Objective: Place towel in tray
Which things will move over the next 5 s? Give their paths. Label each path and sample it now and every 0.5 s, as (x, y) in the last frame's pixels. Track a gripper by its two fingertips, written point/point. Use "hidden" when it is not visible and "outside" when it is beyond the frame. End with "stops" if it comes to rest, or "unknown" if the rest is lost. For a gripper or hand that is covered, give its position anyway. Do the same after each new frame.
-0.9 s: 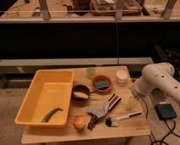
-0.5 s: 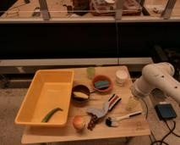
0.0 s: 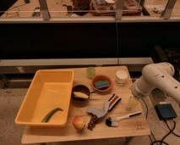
small grey towel: (99, 111) (99, 111) (99, 111) (99, 111) (99, 111) (99, 111) (99, 111) (99, 111) (99, 111) (99, 110) (100, 104)
robot's right gripper: (127, 107)/(129, 89) (127, 107)/(129, 89) (127, 108)/(129, 89) (123, 109)/(123, 89) (118, 111)/(116, 90) (115, 112)/(112, 91) (106, 116)/(102, 96) (106, 119)/(101, 99) (104, 119)/(100, 105) (103, 113)/(102, 110) (105, 106)/(105, 105)

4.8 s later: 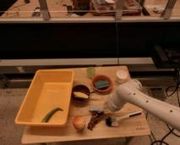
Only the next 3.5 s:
small grey towel: (99, 109) (100, 95) (95, 84) (81, 78) (66, 78) (59, 80) (62, 85) (61, 85)
robot's right gripper: (104, 110)/(104, 108) (107, 97)/(106, 96) (101, 81)/(101, 80) (85, 76)/(85, 75) (66, 76)/(66, 74) (63, 78)/(63, 77) (67, 89)/(66, 78) (67, 90)/(64, 73)

